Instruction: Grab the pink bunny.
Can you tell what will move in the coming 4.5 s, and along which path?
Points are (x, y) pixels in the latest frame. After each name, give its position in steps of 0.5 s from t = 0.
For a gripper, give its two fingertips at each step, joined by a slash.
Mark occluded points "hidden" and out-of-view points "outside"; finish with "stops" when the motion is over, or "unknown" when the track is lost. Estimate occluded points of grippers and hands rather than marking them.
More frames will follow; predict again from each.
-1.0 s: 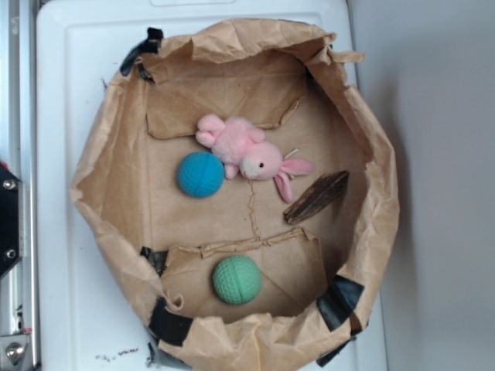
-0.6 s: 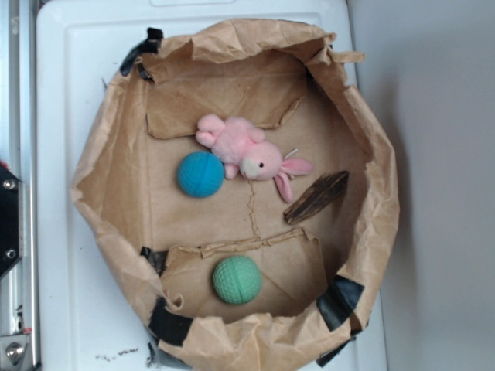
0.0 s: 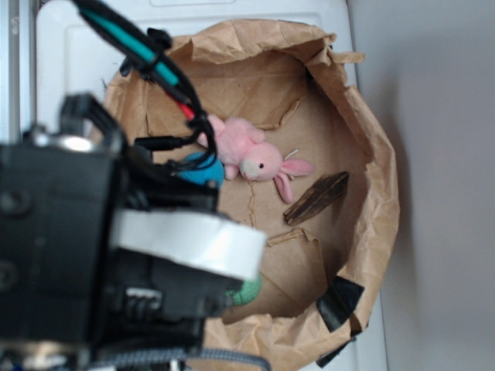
black robot gripper: (182, 220)/(182, 282) (190, 218)/(190, 280) (213, 183)/(212, 246) (229, 118)/(225, 183) (255, 128)/(247, 189) (270, 132)/(257, 189) (276, 135)/(260, 188) (278, 136)/(261, 188) (272, 140)/(261, 169) (265, 135)/(256, 160)

